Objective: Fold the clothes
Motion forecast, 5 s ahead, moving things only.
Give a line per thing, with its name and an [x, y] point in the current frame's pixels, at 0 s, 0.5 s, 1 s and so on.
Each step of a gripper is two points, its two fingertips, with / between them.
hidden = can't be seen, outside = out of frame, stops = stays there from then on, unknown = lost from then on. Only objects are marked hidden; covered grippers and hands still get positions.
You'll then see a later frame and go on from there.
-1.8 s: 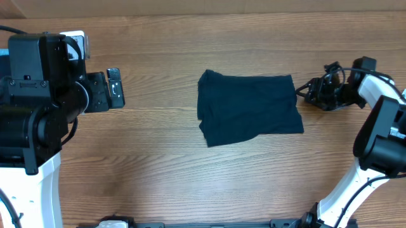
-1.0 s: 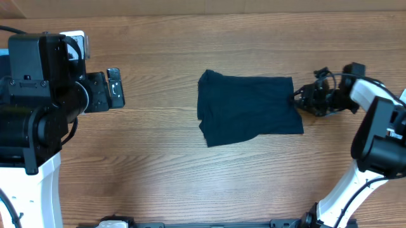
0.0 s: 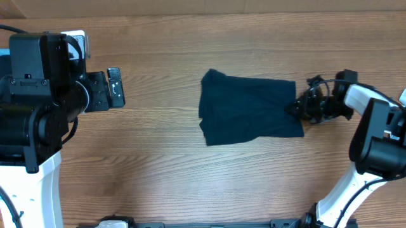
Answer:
dark navy garment: [248, 108] [256, 106] [264, 105] [270, 103] [274, 98] [273, 98] [265, 101] [258, 103] stops
robot's right gripper: [287, 111]/[287, 111] [302, 99]/[302, 99] [310, 92]/[310, 92] [304, 94]/[304, 94] [304, 83]/[304, 83] [291, 78]/[291, 78] [272, 87]/[272, 87] [247, 96]/[261, 94] [247, 85]/[263, 84] [240, 98]/[252, 99] [241, 103]/[250, 104]

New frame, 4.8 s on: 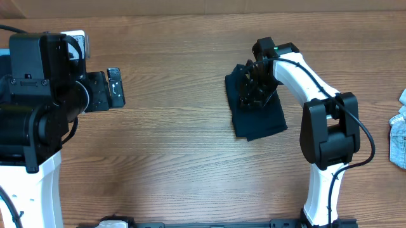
robot's right gripper: [240, 106]/[250, 107] [244, 93]/[244, 93] [234, 107]/[234, 107] [229, 89]/[229, 89] [240, 111]/[240, 111] [239, 97]/[239, 97] [243, 92]/[243, 92] [256, 68]/[258, 68] [257, 78]/[259, 78] [255, 72]/[270, 73] [319, 56]/[342, 68]

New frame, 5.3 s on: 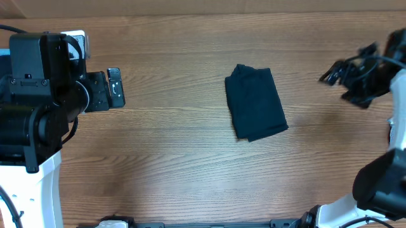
dark navy garment: [256, 103] [256, 103] [256, 103] [252, 104] [247, 105] [246, 105] [246, 105] [242, 105] [236, 106] [232, 105] [231, 104]
robot's right gripper: [319, 82]/[341, 98] [285, 110]/[300, 120] [274, 100]/[293, 107] [265, 104]/[279, 111] [255, 117]/[265, 124] [254, 105]/[266, 118] [259, 95]/[272, 111] [255, 97]/[263, 107] [248, 96]/[258, 108] [248, 106]/[250, 108] [245, 94]/[246, 95]

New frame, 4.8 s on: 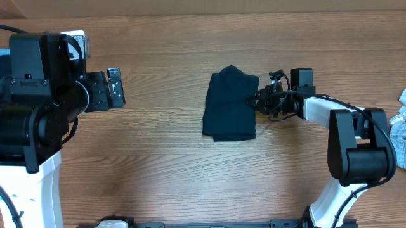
dark navy garment: [230, 104] [233, 102] [230, 105] [210, 110] [217, 105] [221, 101] stops
robot's left gripper: [71, 87]/[117, 80] [71, 87]/[117, 80] [71, 87]/[117, 80] [71, 87]/[117, 80] [71, 87]/[117, 80] [71, 87]/[117, 80] [72, 84]/[118, 78] [116, 57]/[149, 50] [164, 87]/[183, 82] [187, 102]/[205, 97] [202, 110]/[222, 98]
robot's right gripper: [245, 101]/[246, 101] [244, 93]/[245, 93] [242, 97]/[242, 97] [214, 103]/[215, 103] [224, 92]/[234, 97] [271, 95]/[283, 104] [301, 68]/[322, 81] [322, 64]/[347, 79] stops

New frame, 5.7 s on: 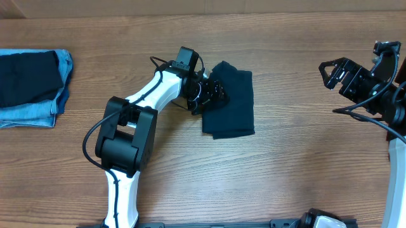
dark navy garment: [229, 101] [229, 101] [229, 100] [225, 96] [217, 87] [209, 78] [197, 80] [181, 59] [190, 72] [206, 96] [203, 102]
robot's left gripper: [211, 109]/[229, 98] [214, 107]/[224, 102] [217, 105]/[219, 104] [216, 91]/[218, 91] [215, 89]/[216, 89] [206, 71]/[208, 70] [196, 73]/[198, 72] [169, 43]/[172, 42] [184, 58]/[186, 57] [205, 83]/[208, 83] [184, 90]/[205, 89]

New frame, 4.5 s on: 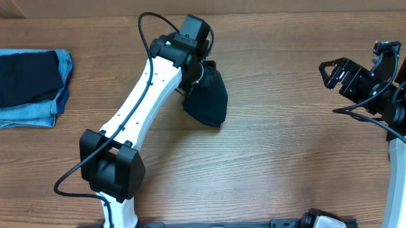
dark navy garment: [206, 96] [203, 102] [197, 104] stops
robot's left gripper: [205, 83]/[208, 83] [184, 90]/[205, 89] [170, 77]/[190, 75] [191, 99]/[206, 98] [192, 85]/[210, 84] [212, 112]/[230, 118] [210, 114]/[224, 122] [193, 133]/[205, 141] [183, 123]/[197, 128] [165, 96]/[190, 98] [145, 83]/[170, 81]
robot's right gripper: [322, 65]/[346, 81] [322, 65]/[346, 81] [322, 65]/[346, 81] [322, 65]/[346, 81] [322, 65]/[346, 81] [322, 65]/[346, 81] [322, 65]/[346, 81] [322, 65]/[346, 81] [322, 65]/[346, 81] [322, 64]/[346, 80] [301, 83]/[316, 93]

